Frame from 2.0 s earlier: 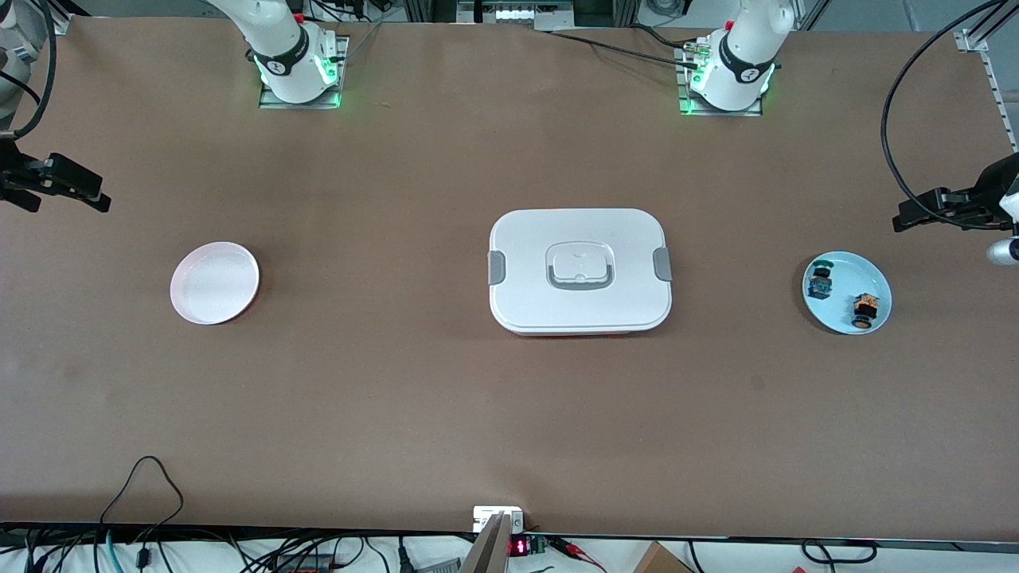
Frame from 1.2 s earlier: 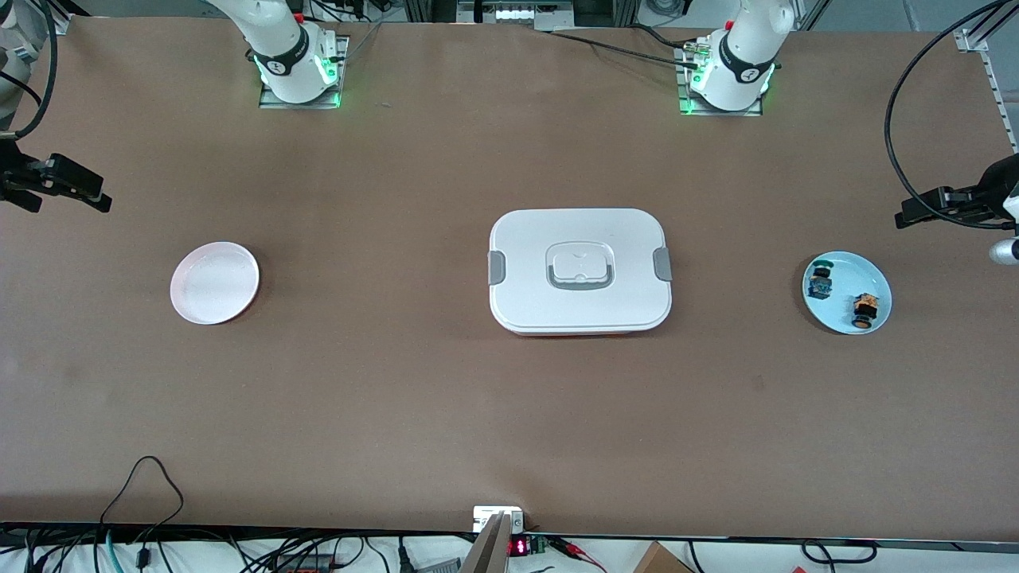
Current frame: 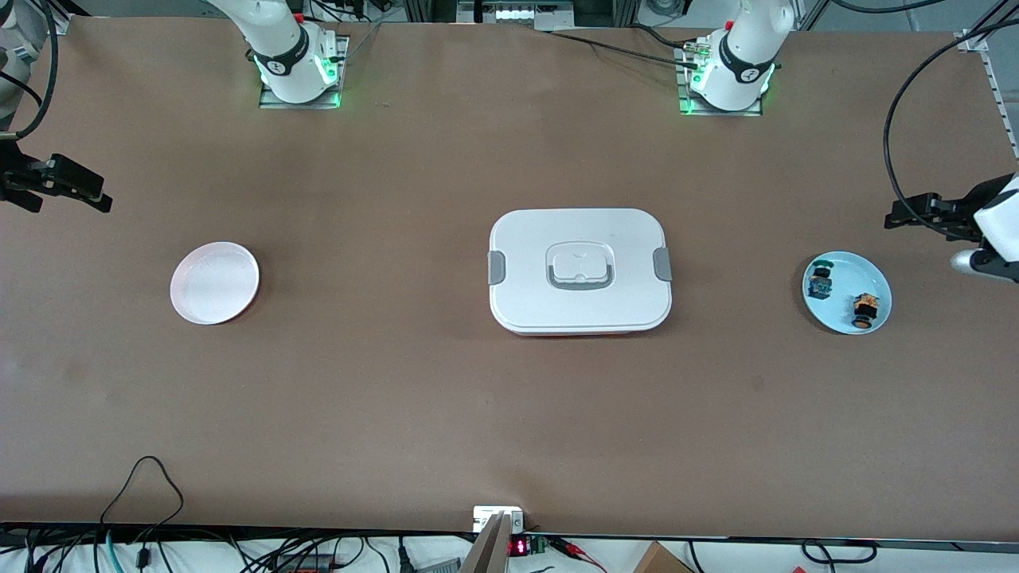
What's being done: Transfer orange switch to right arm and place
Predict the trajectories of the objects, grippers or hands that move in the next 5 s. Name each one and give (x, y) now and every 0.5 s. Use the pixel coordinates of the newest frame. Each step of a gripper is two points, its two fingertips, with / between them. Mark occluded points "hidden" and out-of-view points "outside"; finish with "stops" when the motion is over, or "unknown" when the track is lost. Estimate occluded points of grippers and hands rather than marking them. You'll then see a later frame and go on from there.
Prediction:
robot's left gripper: (888, 222)/(945, 234) (874, 241)/(923, 264) (880, 255)/(909, 296) (881, 289)/(889, 333) (871, 300)/(864, 340) (871, 298)/(863, 336) (869, 299)/(861, 336) (867, 295)/(856, 333) stops
robot's right gripper: (43, 205)/(106, 206) (52, 213)/(114, 215) (58, 214)/(120, 215) (68, 202)/(130, 201) (73, 184)/(134, 183) (72, 179)/(133, 178) stops

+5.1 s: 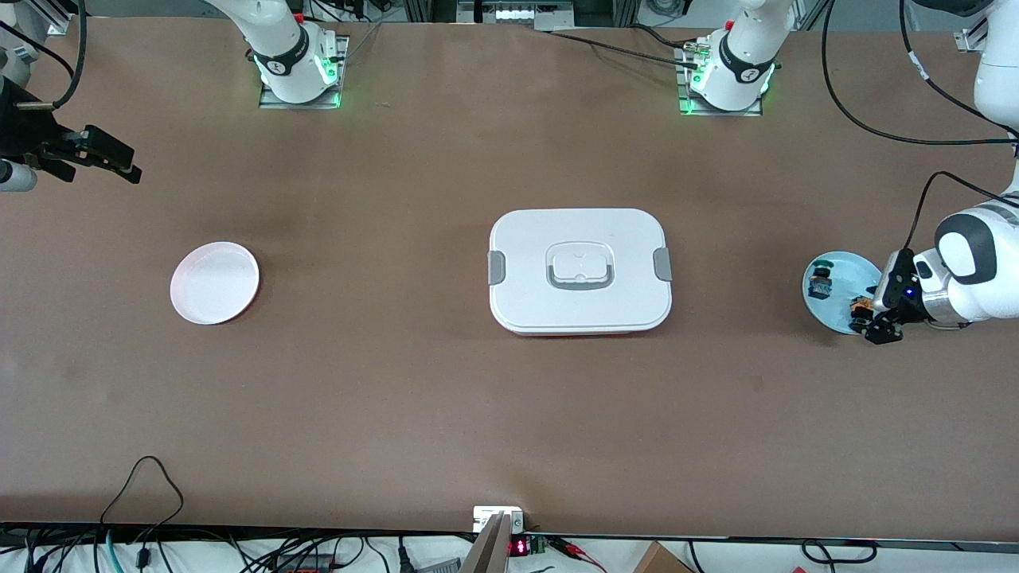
orange switch: (861, 314) (861, 314) (861, 314) (867, 317) (853, 311) (770, 284) (618, 256) (445, 239) (381, 226) (340, 208) (337, 207)
robot's left gripper: (869, 293)/(856, 329) (867, 299)/(858, 327) (866, 301)/(857, 327) (869, 305)/(862, 332) (877, 299)/(869, 330) (777, 270)/(768, 306) (631, 230)/(614, 273) (452, 215)/(440, 262) (381, 202)/(378, 253) (343, 183)/(345, 236) (340, 182)/(342, 235)
robot's right gripper: (76, 175)/(136, 177) (76, 175)/(136, 177) (76, 175)/(136, 177) (76, 175)/(136, 177) (75, 175)/(136, 177) (73, 176)/(134, 178) (76, 185)/(137, 188) (77, 187)/(137, 190) (155, 186)/(197, 179) (217, 193)/(244, 182) (265, 191)/(256, 183)

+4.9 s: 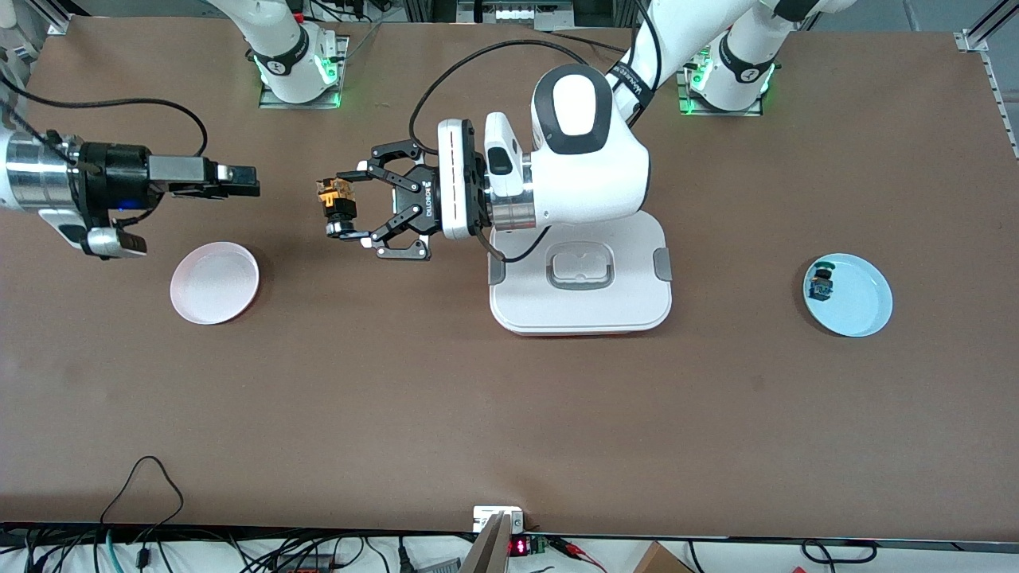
robot's left gripper: (340, 182)/(342, 235) (339, 182)/(342, 235) (337, 179)/(340, 233) (337, 179)/(340, 233) (335, 178)/(338, 231) (334, 178)/(338, 231) (334, 178)/(337, 232) (334, 178)/(338, 232) (334, 178)/(337, 231) (341, 173)/(347, 244) (428, 265)/(446, 341)
robot's right gripper: (262, 189)/(257, 179) (288, 193)/(263, 195) (311, 203)/(278, 211) (317, 212)/(277, 218) (338, 204)/(303, 208) (346, 200)/(311, 204) (350, 198)/(317, 201) (352, 195)/(334, 195) stops

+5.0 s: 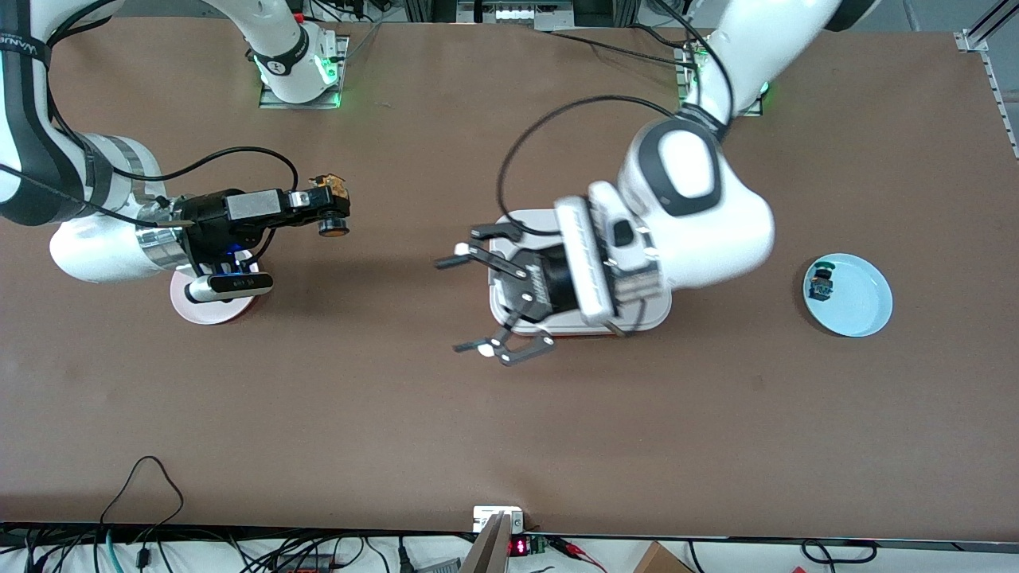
orange switch: (331, 205) (320, 216) (306, 216) (268, 223) (235, 241) (221, 257) (207, 273) (207, 279) (213, 281) (218, 277) (220, 274)
robot's left gripper: (435, 268)/(452, 344) (612, 323)/(624, 403) (796, 344)/(810, 415) (852, 312)/(866, 378) (927, 213)/(971, 273) (877, 169)/(945, 188) (845, 198)/(908, 204) (839, 199)/(903, 205) (849, 197)/(915, 201) stops
robot's right gripper: (349, 198)/(333, 196) (337, 210)/(327, 206) (320, 214)/(319, 204) (277, 216)/(282, 203) (223, 244)/(233, 228) (198, 276)/(209, 259) (200, 281)/(209, 264) (199, 288)/(208, 271) (206, 290)/(214, 273) (216, 282)/(224, 266) (205, 287)/(223, 254)

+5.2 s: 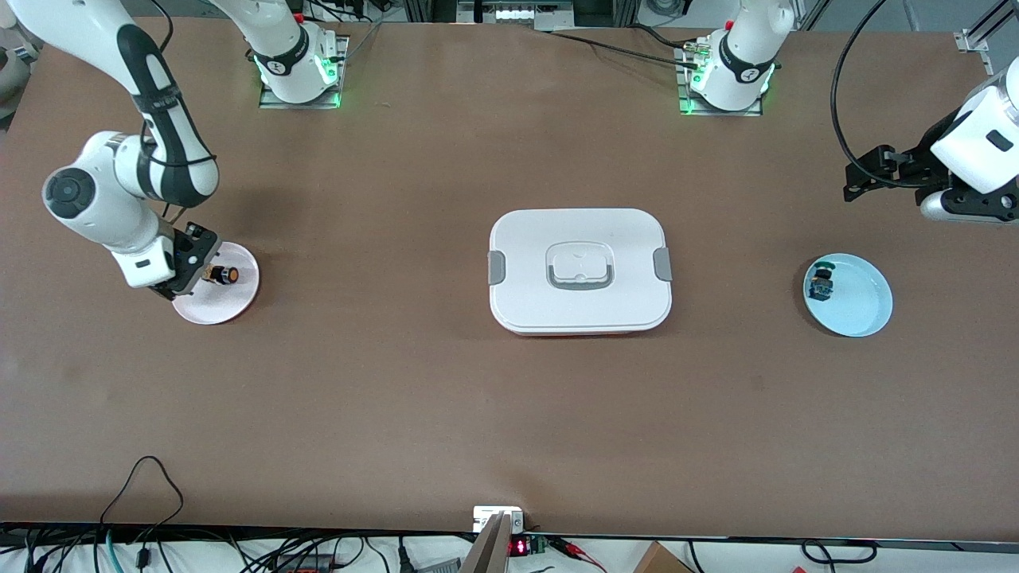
robot's right gripper: (193, 289)/(217, 253) (149, 286)/(182, 248) (126, 274)/(171, 244) (168, 224)/(218, 215) (112, 210)/(172, 210) (33, 205)/(99, 211) (58, 212)/(116, 216) (69, 215)/(126, 219) (38, 196)/(100, 200) (41, 196)/(104, 199) (51, 197)/(115, 199)

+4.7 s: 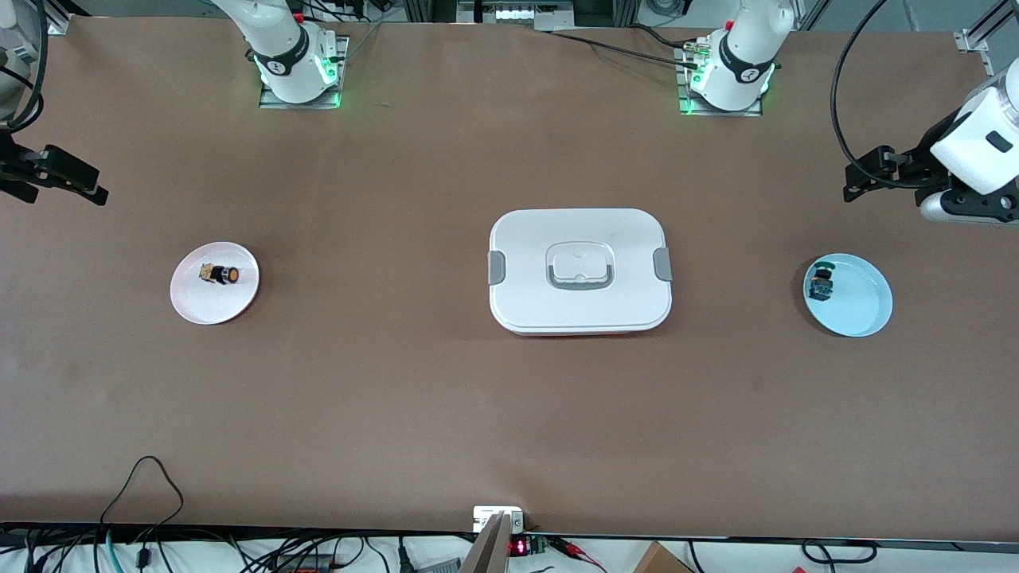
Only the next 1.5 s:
robot's right gripper: (38, 196)/(102, 199) (74, 203)/(137, 206) (61, 208)/(124, 210) unknown

